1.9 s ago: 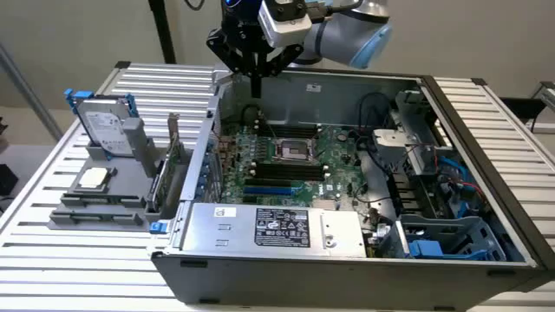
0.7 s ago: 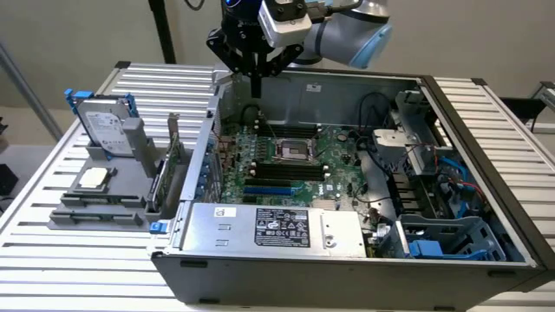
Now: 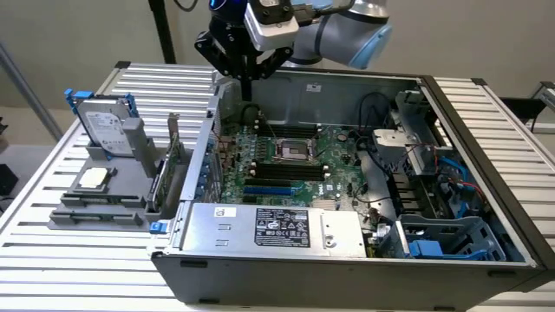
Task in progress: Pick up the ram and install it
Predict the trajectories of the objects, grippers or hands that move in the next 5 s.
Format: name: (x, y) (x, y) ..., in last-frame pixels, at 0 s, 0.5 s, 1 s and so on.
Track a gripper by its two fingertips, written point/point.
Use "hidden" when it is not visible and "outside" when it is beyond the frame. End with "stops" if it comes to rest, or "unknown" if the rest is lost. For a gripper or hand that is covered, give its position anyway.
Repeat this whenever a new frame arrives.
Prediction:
gripper: (247, 96)/(246, 96) (233, 100)/(233, 100) (218, 103)/(217, 103) (201, 106)/(201, 106) (183, 108)/(183, 108) (166, 110)/(165, 110) (149, 112)/(149, 112) (133, 114)/(133, 114) (117, 116)/(117, 116) (101, 117)/(101, 117) (86, 119)/(85, 119)

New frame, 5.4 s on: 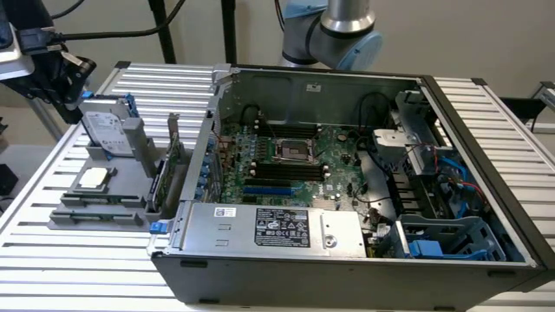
gripper: (73, 120)/(73, 120) (63, 120)/(63, 120) (63, 120)/(63, 120) stops

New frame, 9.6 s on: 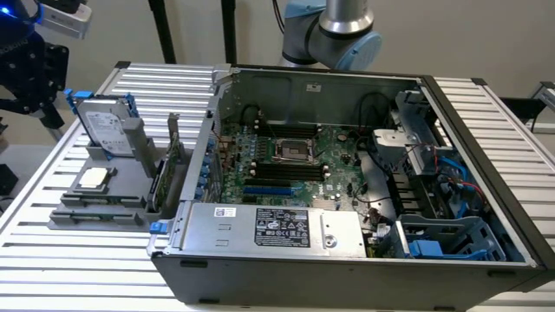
gripper: (56, 125)/(56, 125) (56, 125)/(55, 125) (56, 125)/(55, 126) (56, 125)/(55, 126) (60, 122)/(52, 132) (62, 129)/(51, 142) (61, 138)/(51, 152) (63, 146)/(53, 159) (70, 150)/(61, 164) (76, 155)/(67, 169) (77, 162)/(68, 176)

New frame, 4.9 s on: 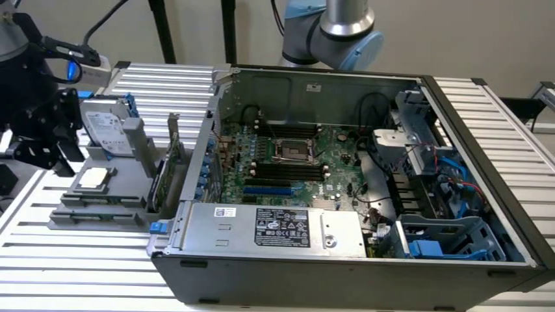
gripper: (77, 161)/(68, 174) (77, 169)/(68, 184) (78, 176)/(69, 191) (80, 180)/(72, 195) (83, 184)/(75, 198) (85, 187)/(77, 202) (88, 191)/(80, 205) (90, 194)/(83, 208) (92, 197)/(85, 211) (92, 200)/(85, 214) (92, 203)/(85, 217)

